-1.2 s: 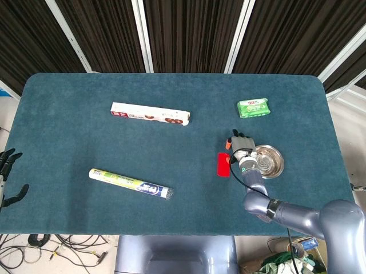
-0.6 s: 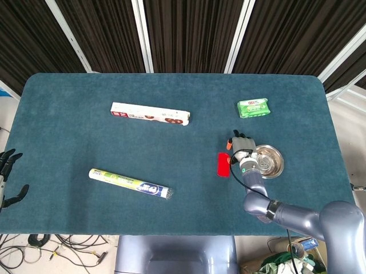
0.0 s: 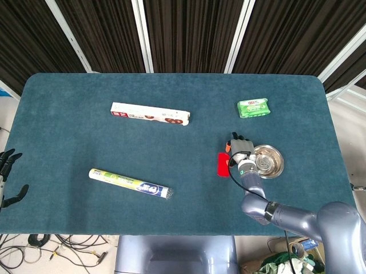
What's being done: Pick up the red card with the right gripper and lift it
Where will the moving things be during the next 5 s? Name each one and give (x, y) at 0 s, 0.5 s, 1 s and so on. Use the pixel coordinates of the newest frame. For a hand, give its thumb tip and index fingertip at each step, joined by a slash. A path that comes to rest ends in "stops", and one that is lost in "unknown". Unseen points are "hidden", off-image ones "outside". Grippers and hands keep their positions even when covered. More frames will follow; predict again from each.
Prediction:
red card: (224, 164) (224, 164) (224, 164) (224, 164) (224, 164) (224, 164) (224, 164) (223, 165) (220, 167) (215, 171) (210, 161)
right robot hand: (227, 162)/(227, 151) (228, 162)/(228, 152) (228, 163)/(228, 153) (227, 163)/(227, 154) (225, 164)/(226, 156) (224, 162)/(225, 156) (225, 160)/(226, 157) (224, 161)/(226, 159) (220, 167)/(221, 164) (217, 171)/(218, 169) (214, 162)/(215, 160)

